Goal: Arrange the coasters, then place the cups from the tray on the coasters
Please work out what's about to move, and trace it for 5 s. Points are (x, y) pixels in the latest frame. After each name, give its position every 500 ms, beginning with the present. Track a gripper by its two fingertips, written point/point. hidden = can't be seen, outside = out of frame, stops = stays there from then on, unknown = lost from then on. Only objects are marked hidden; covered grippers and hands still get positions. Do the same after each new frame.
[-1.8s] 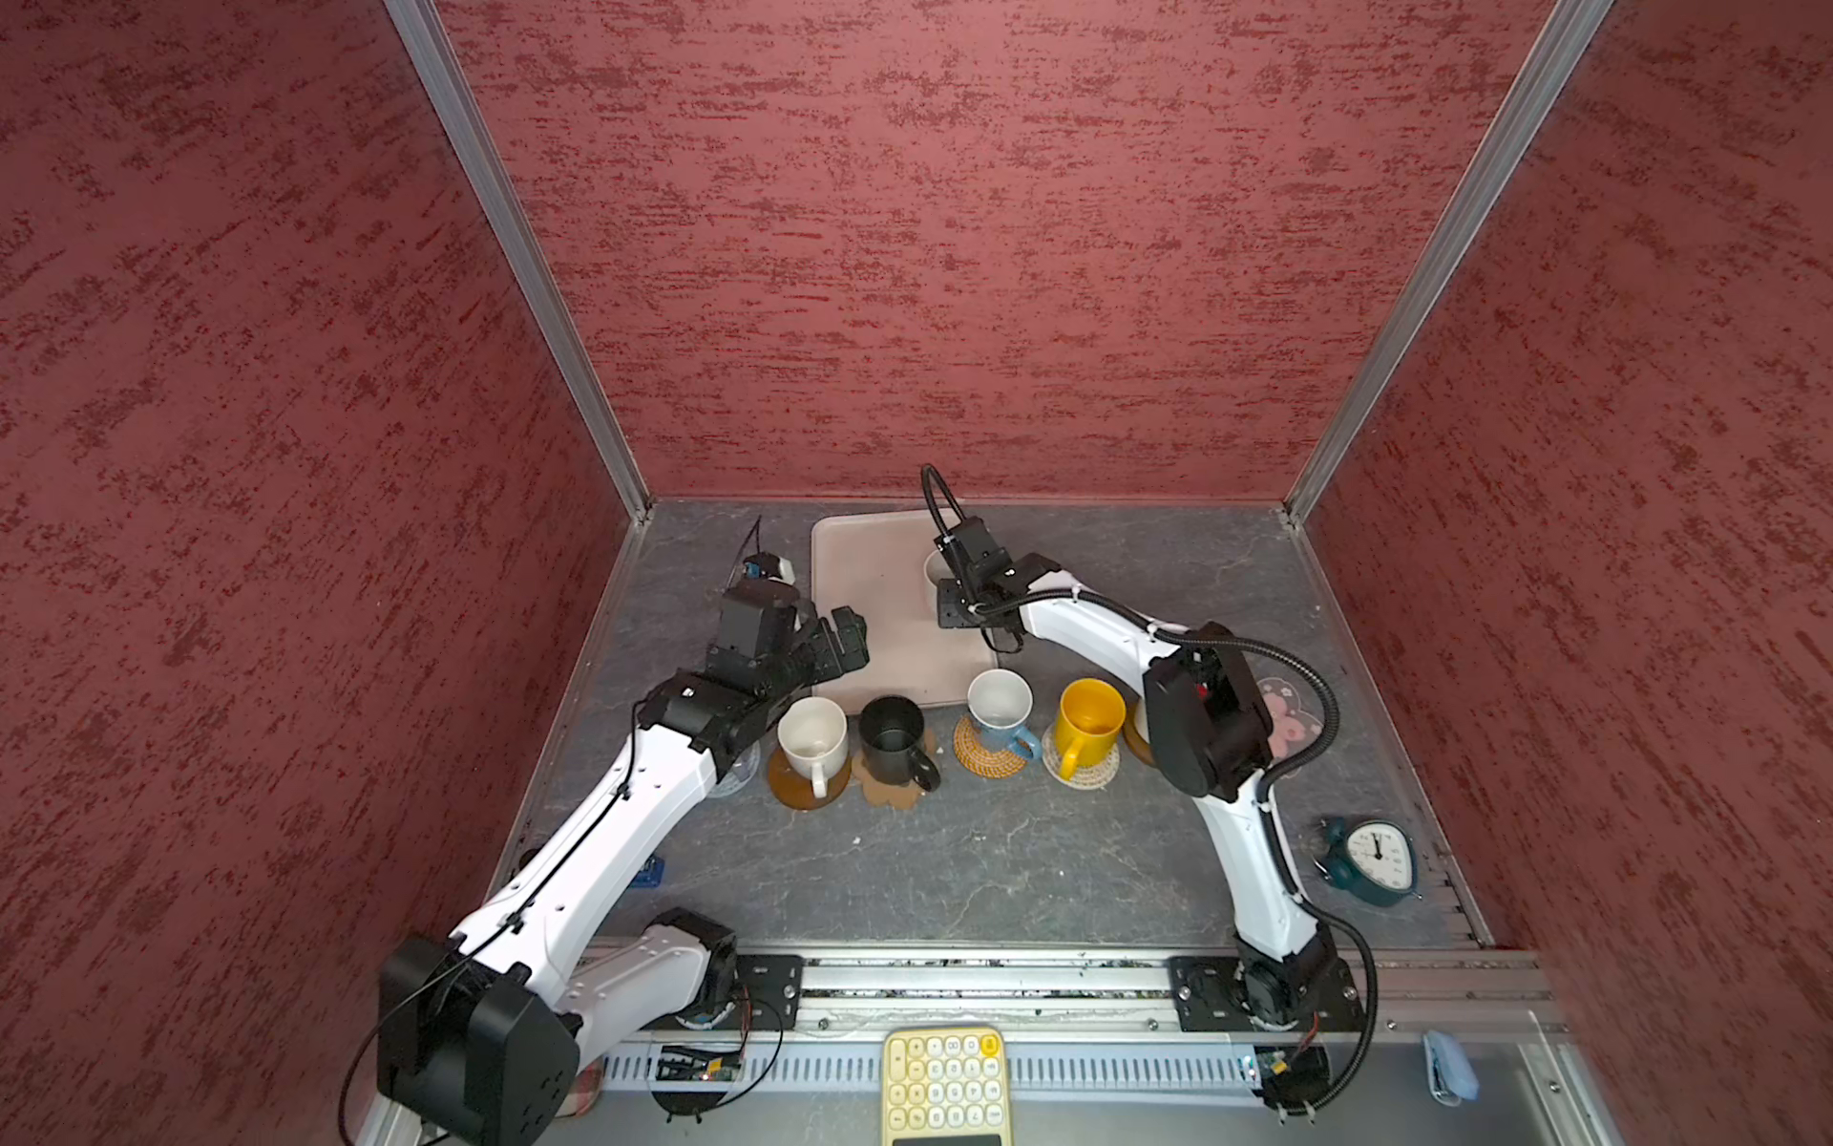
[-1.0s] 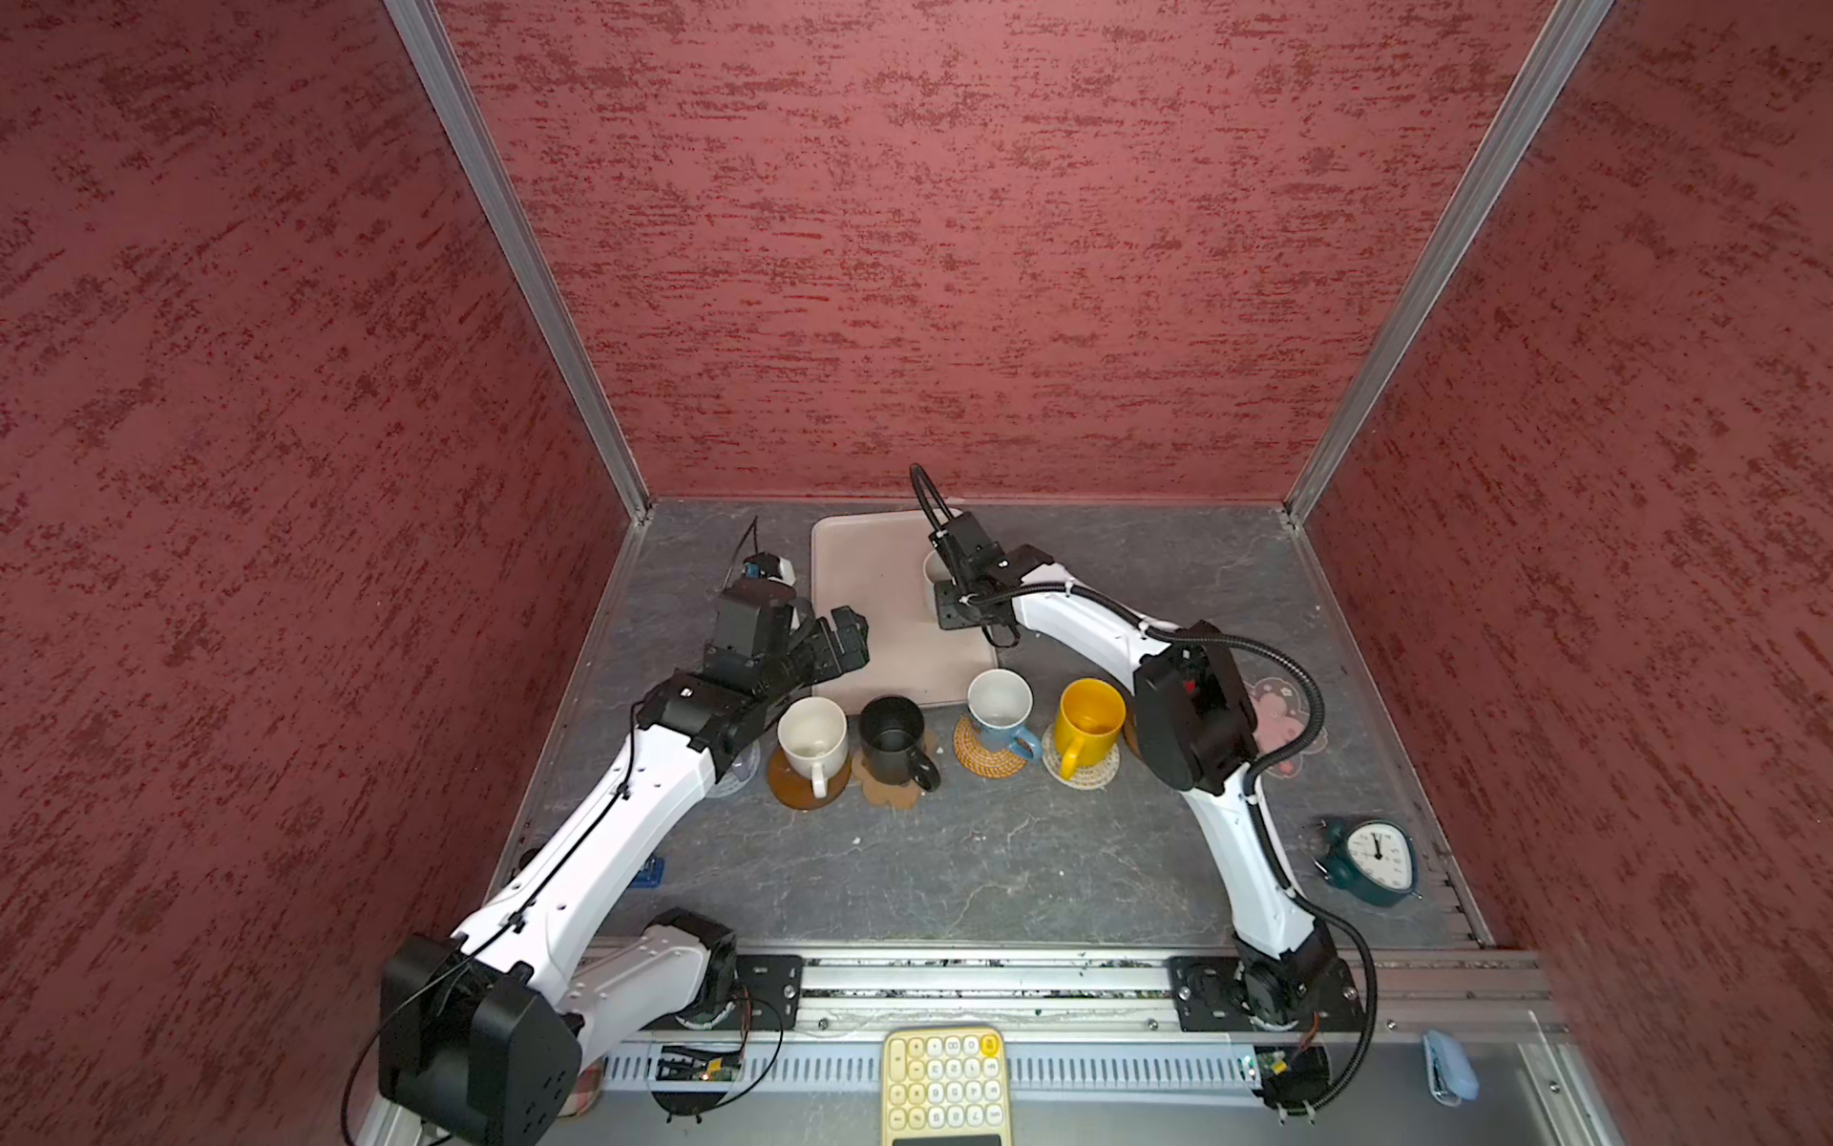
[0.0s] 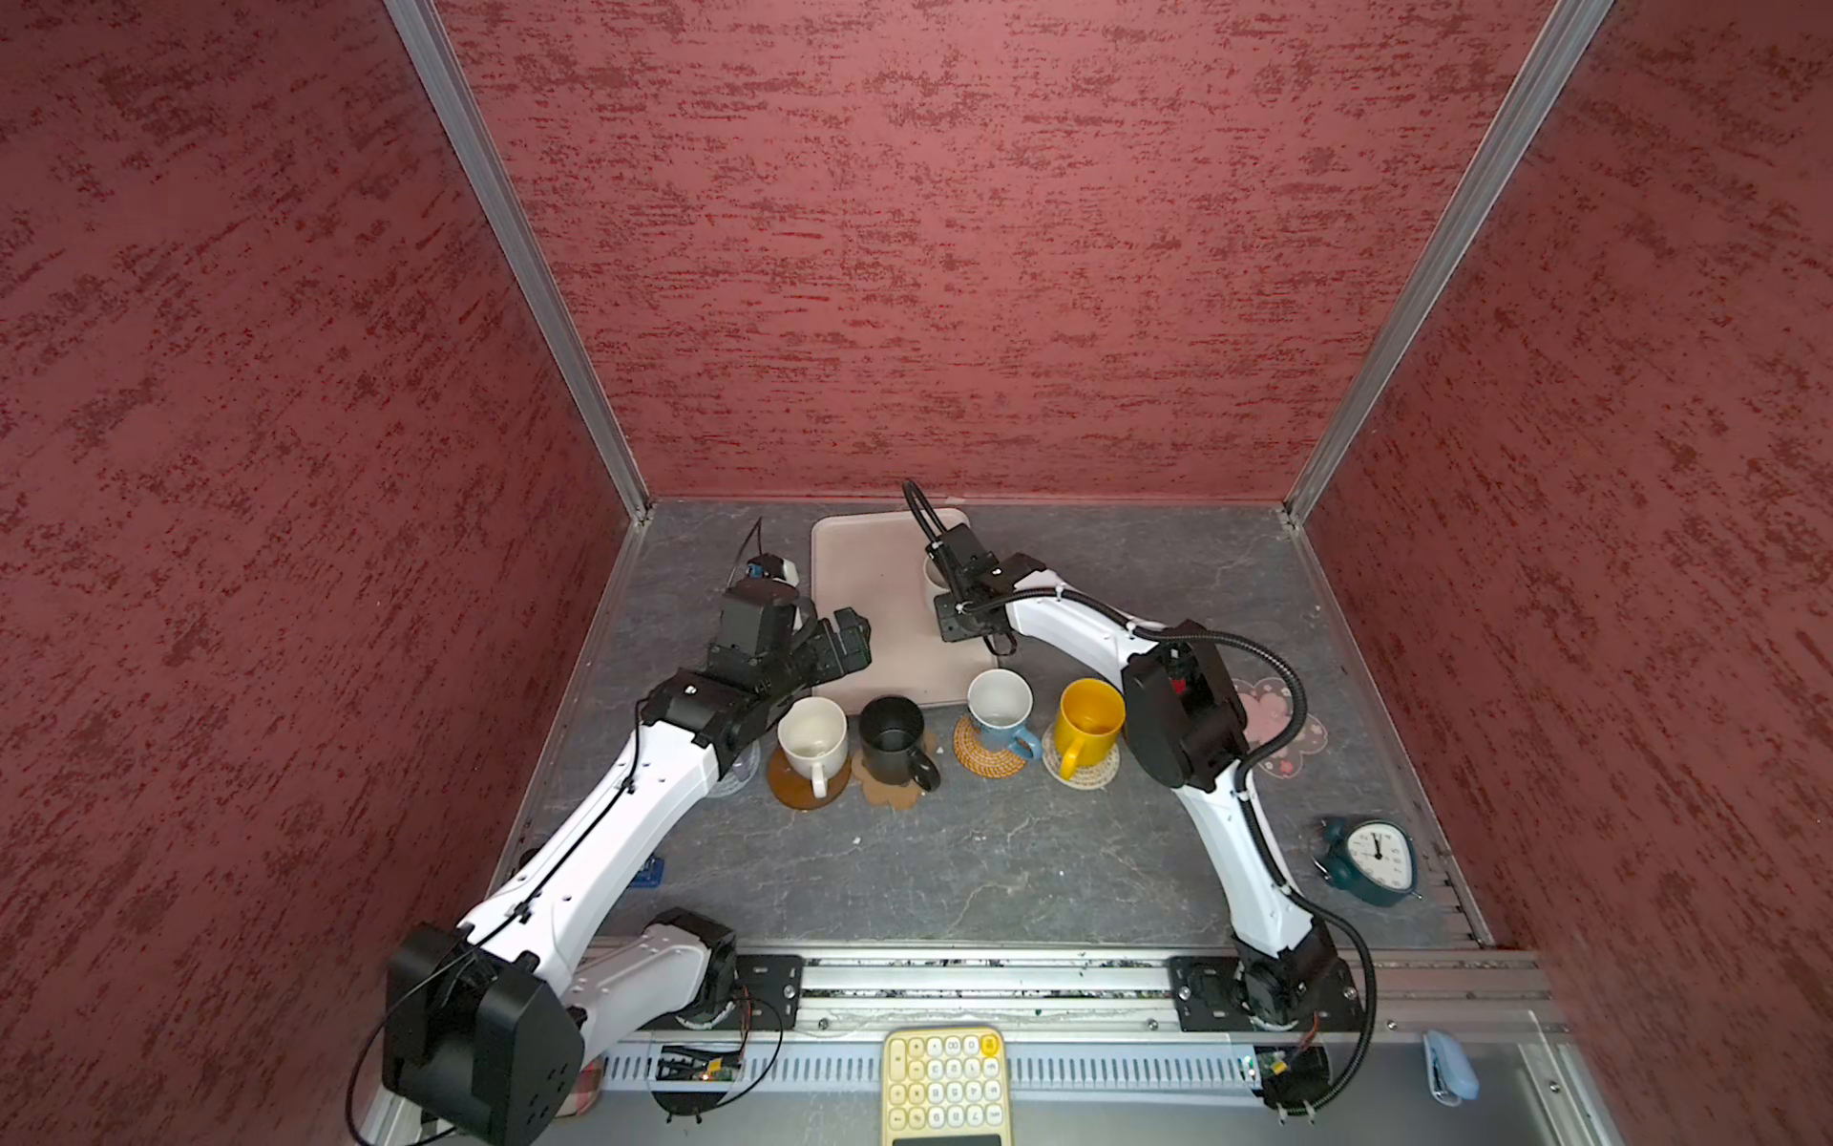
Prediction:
white speckled mug: (954, 567) (956, 567) (996, 565) (1099, 571) (1209, 603) (1258, 643) (1275, 683) (1275, 704) stops
robot's left gripper: (801, 646)/(866, 626) (830, 643)/(896, 631) (863, 633)/(933, 629) (914, 634)/(985, 637) (988, 611)/(1058, 622) (1014, 612)/(1083, 623) (990, 621)/(1057, 632) (978, 617)/(1045, 625) stops
robot's right gripper: (962, 619)/(972, 617) (974, 622)/(985, 619) (1003, 604)/(1015, 602) (1100, 617)/(1113, 617) (1201, 641)/(1214, 645) (1256, 679)/(1269, 686) (1264, 710)/(1276, 717) (1259, 729)/(1270, 737) (1256, 729)/(1268, 737) (1256, 726)/(1267, 734) (1242, 712)/(1271, 732)

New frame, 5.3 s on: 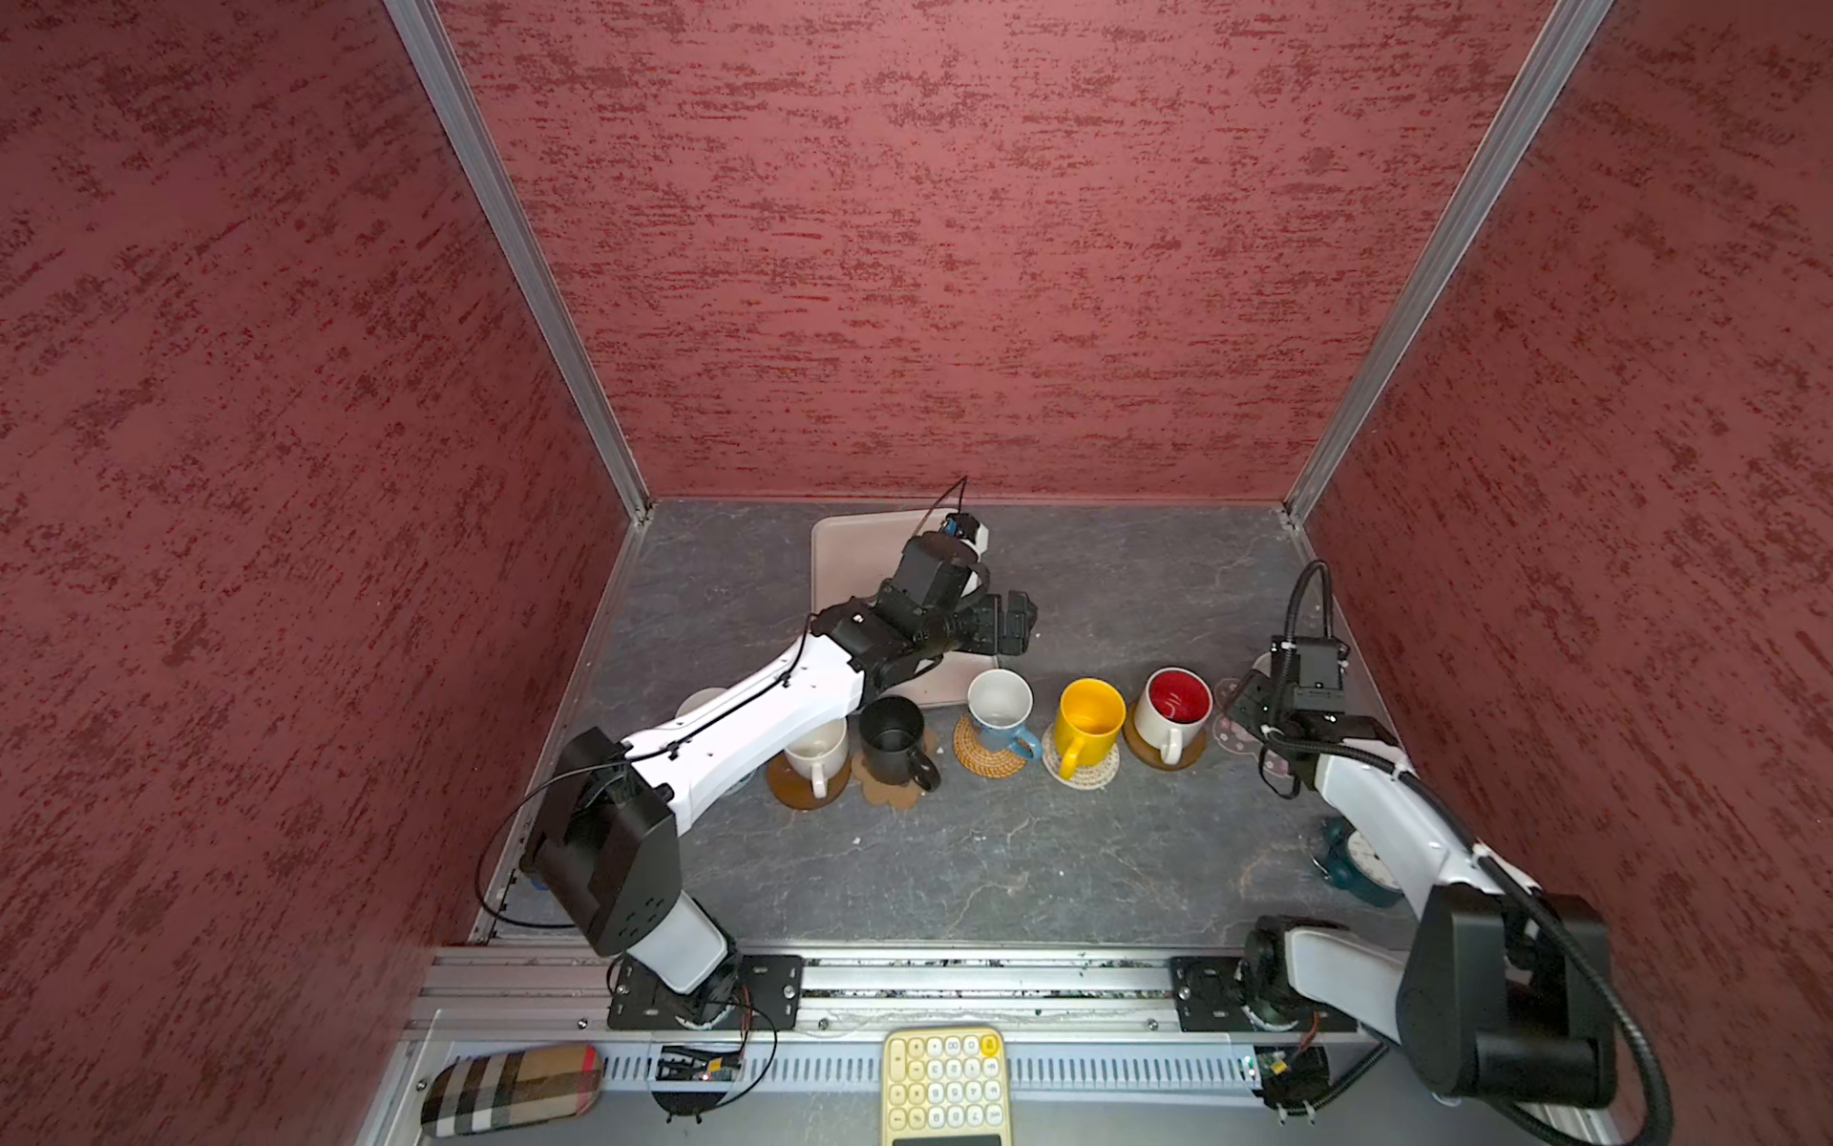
robot's left gripper: (965, 605)/(1033, 612) (880, 585)/(955, 588) (742, 597)/(819, 591) (711, 597)/(781, 584) (713, 596)/(778, 588) (715, 607)/(781, 601) (716, 631)/(781, 624) stops
robot's right gripper: (1242, 694)/(1281, 723) (1238, 653)/(1293, 689) (1216, 601)/(1270, 634) (1199, 585)/(1257, 608) (1198, 585)/(1261, 601) (1204, 584)/(1268, 601) (1206, 601)/(1273, 617) (1201, 632)/(1268, 645) stops

